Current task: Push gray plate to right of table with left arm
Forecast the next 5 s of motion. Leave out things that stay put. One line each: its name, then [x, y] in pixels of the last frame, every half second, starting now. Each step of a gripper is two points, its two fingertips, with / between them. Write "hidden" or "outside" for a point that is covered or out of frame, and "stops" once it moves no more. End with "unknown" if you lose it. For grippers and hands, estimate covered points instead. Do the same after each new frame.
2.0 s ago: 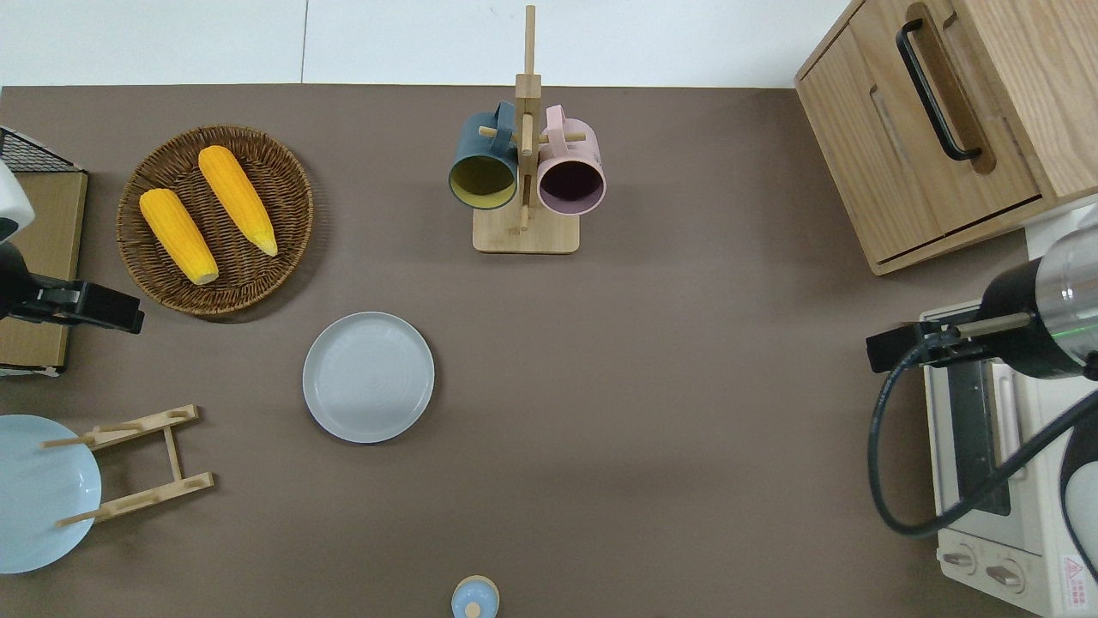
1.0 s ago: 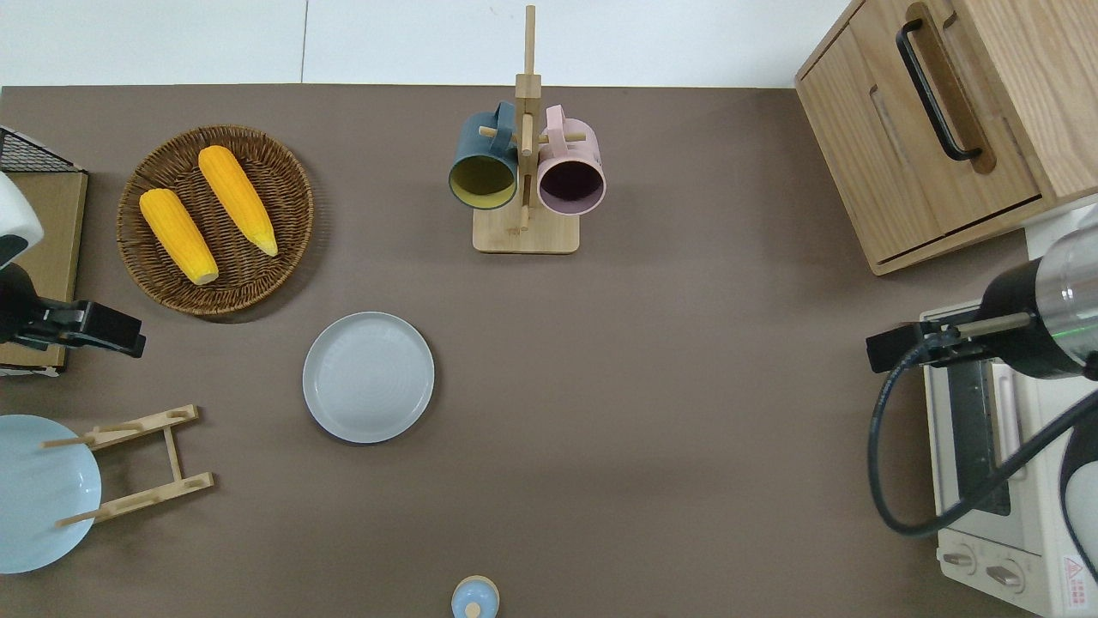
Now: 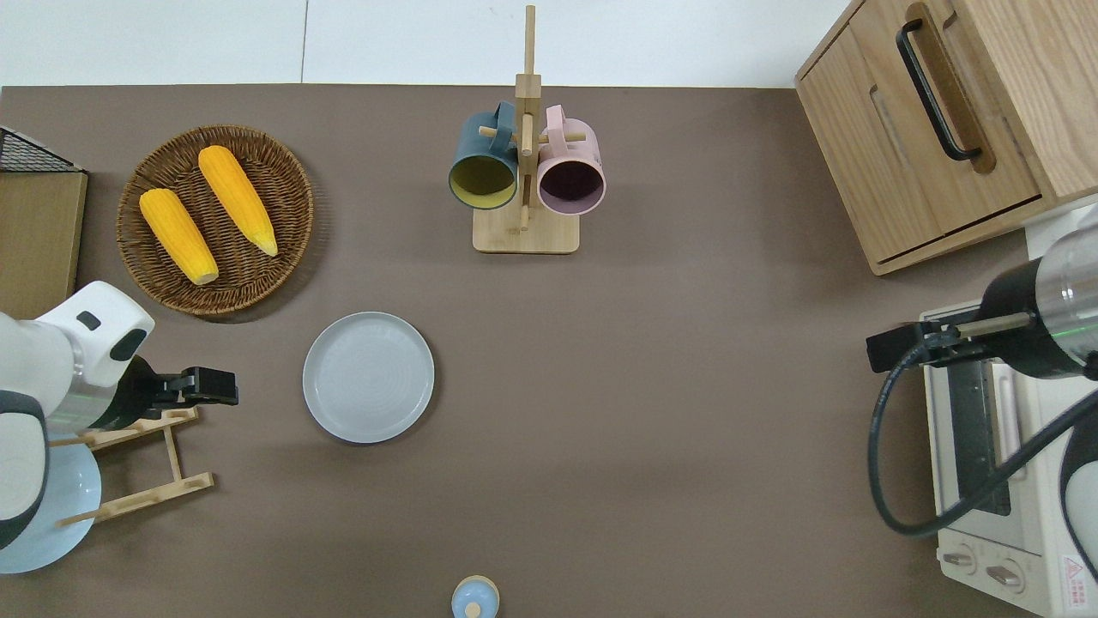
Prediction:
gray plate: [369, 376] [369, 376] [369, 376] [369, 376] [369, 376] [373, 376] [379, 381] [404, 386] [463, 395] [509, 403] [542, 412]
left gripper: [237, 398]/[235, 383] [312, 395]/[310, 383] [331, 400]/[328, 390] [360, 398]/[357, 388] [356, 400]/[353, 390] [350, 402]/[347, 391] [350, 401]/[347, 390] [373, 404]/[369, 393] [438, 416]/[433, 404] [491, 426]/[484, 416] [531, 437]/[524, 427]

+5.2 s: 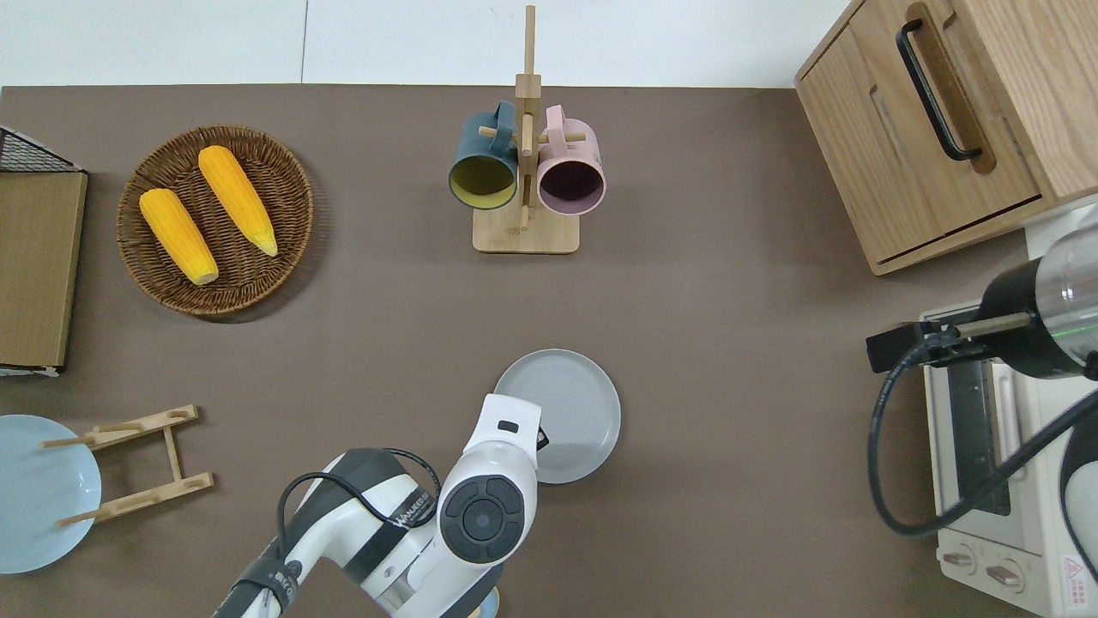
gray plate: [556, 415] [574, 417] [609, 420] [638, 422] [666, 424] [682, 425] [690, 421] stops
left gripper: [547, 441]/[540, 431] [567, 444]/[558, 436] [595, 451]/[585, 444] [627, 453]/[616, 448] [661, 455]/[648, 452] [678, 459]/[666, 455] [682, 457]/[670, 453] [648, 438]/[637, 433] [509, 393]/[501, 383] [369, 349]/[366, 333] [192, 337]/[191, 319]

